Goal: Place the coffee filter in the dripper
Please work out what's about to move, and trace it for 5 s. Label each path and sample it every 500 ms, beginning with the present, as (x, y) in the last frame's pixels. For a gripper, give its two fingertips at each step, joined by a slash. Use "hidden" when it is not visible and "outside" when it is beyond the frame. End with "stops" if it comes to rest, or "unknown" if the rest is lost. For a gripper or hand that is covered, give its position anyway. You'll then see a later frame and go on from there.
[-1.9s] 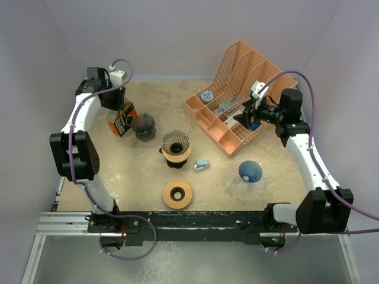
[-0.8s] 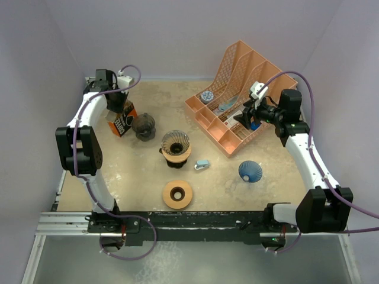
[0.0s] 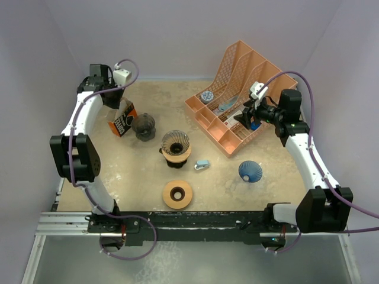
robot's left gripper: (118, 105)/(119, 105) (118, 101)/(122, 103) (125, 101)/(129, 103) (124, 102)/(127, 104) (125, 103)/(126, 104) (124, 102)/(124, 102) (124, 100)/(125, 101) (124, 103)/(127, 105) (124, 103)/(125, 103) stops

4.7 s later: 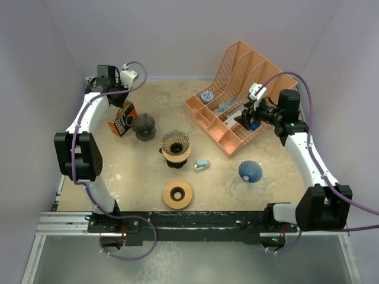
robot's left gripper: (122, 102)/(123, 102) (124, 102)/(126, 103) (123, 103)/(126, 105) (123, 103)/(124, 103) (118, 107)/(118, 107) (115, 109)/(116, 109) (116, 102)/(119, 104) (118, 106)/(122, 108) (119, 106)/(122, 108) (122, 108)/(123, 108) (120, 104)/(121, 104)

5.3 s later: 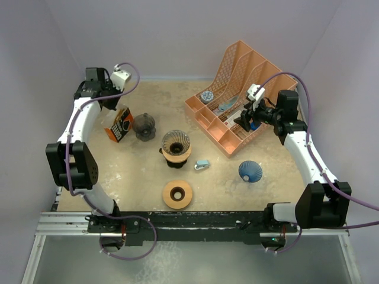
brown paper coffee filter: (118, 116) (118, 116) (118, 116) (117, 117) (114, 118) (113, 118) (113, 118) (111, 120) stops
robot's left gripper: (116, 103)/(117, 104) (119, 110)/(121, 111) (119, 111)/(120, 111) (116, 106)/(117, 106) (110, 111)/(111, 112) (110, 113)/(111, 113) (112, 103)/(112, 103) (108, 112)/(109, 112) (105, 118)/(107, 120) (107, 109)/(111, 111) (112, 114)/(117, 117)

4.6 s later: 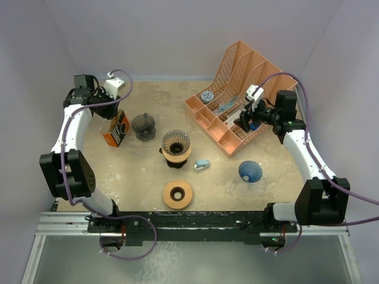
brown paper coffee filter: (113, 121) (113, 121) (112, 120) (115, 113) (148, 98) (187, 116) (200, 125) (201, 127) (202, 123) (206, 115) (214, 111)
robot's left gripper: (112, 111)/(117, 114) (112, 115)/(116, 117) (113, 117)/(113, 117) (104, 101)/(105, 102) (143, 90)/(143, 91) (184, 107)/(184, 108) (196, 115)/(197, 116) (200, 118)/(200, 119) (199, 116)/(199, 118) (180, 97)/(187, 114) (177, 111)/(184, 126)
robot's right gripper: (234, 121)/(244, 107) (234, 121)/(244, 107) (234, 121)/(244, 107) (233, 121)/(243, 106) (217, 97)/(225, 77) (209, 112)/(211, 91) (208, 128)/(207, 122) (207, 131)/(206, 124) (207, 124)/(207, 123) (215, 115)/(215, 114) (224, 113)/(224, 113)

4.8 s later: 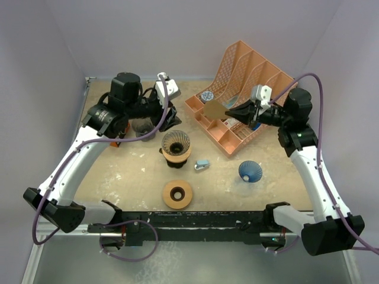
brown paper coffee filter: (215, 111) (211, 113) (206, 116) (205, 117) (204, 117) stops
robot's left gripper: (174, 105)/(181, 120) (182, 112)/(188, 128) (183, 113)/(188, 128) (187, 107)/(191, 120) (188, 110)/(193, 122) (190, 113)/(194, 126) (190, 112)/(194, 125) (190, 110)/(194, 124) (184, 109)/(188, 125) (185, 111)/(189, 127) (188, 110)/(192, 126)
robot's right gripper: (225, 112)/(225, 111) (221, 112)/(221, 111) (216, 116)/(216, 115) (215, 116)/(215, 116) (215, 116)/(215, 115) (215, 116)/(215, 116) stops

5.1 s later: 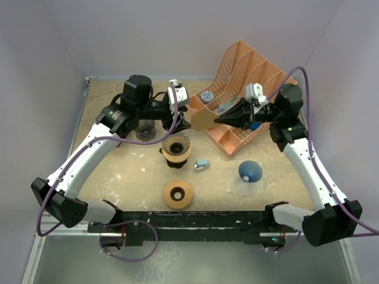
brown paper coffee filter: (204, 120) (204, 120) (204, 120) (203, 120) (196, 110) (184, 93) (181, 86) stops
robot's left gripper: (188, 110)/(192, 125) (192, 109)/(195, 125) (198, 111)/(200, 120) (203, 117)/(203, 118) (191, 107)/(192, 107) (180, 92)/(181, 92) (180, 87)/(181, 87) (181, 87)/(181, 87) stops
robot's right gripper: (214, 119)/(214, 119) (214, 119)/(214, 119) (214, 119)/(214, 118) (213, 119)/(213, 119) (213, 106)/(219, 87) (192, 101)/(202, 81) (181, 105)/(192, 85) (182, 98)/(195, 82) (183, 95)/(198, 80) (181, 98)/(194, 83) (182, 97)/(195, 84)

